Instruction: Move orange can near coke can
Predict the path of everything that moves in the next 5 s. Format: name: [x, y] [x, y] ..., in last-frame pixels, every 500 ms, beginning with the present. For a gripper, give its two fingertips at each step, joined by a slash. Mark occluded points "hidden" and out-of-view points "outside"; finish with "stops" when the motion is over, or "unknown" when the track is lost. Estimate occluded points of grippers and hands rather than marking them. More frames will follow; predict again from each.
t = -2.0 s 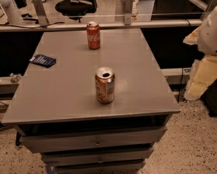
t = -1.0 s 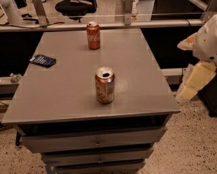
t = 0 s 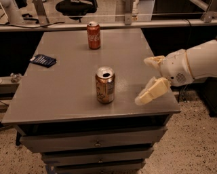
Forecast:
orange can: [105, 85] [105, 85] [105, 86] [104, 86] [104, 87] [114, 81] [129, 66] [133, 62] [133, 59] [131, 54] [126, 44]
robot gripper: [137, 102]/[144, 61] [120, 104]/[130, 64] [109, 101]/[119, 68] [101, 97]/[109, 71] [93, 92]/[100, 75] [103, 85]/[110, 69] [118, 70]/[126, 55] [123, 65]/[131, 50] [123, 62]/[131, 48] [121, 57]/[129, 43] [116, 46]/[124, 34]

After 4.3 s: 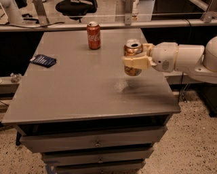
orange can: [133, 57] [128, 47] [122, 37] [118, 30] [114, 32] [111, 34] [110, 36] stops
robot gripper: [122, 60]/[131, 46] [118, 50]/[126, 37] [114, 39]/[121, 28] [109, 32]/[116, 22] [106, 33]/[112, 24] [103, 35]/[109, 26] [102, 37]/[108, 28] [101, 38]/[108, 29] [99, 43]/[111, 29] [100, 46]/[116, 29] [109, 48]/[127, 29]

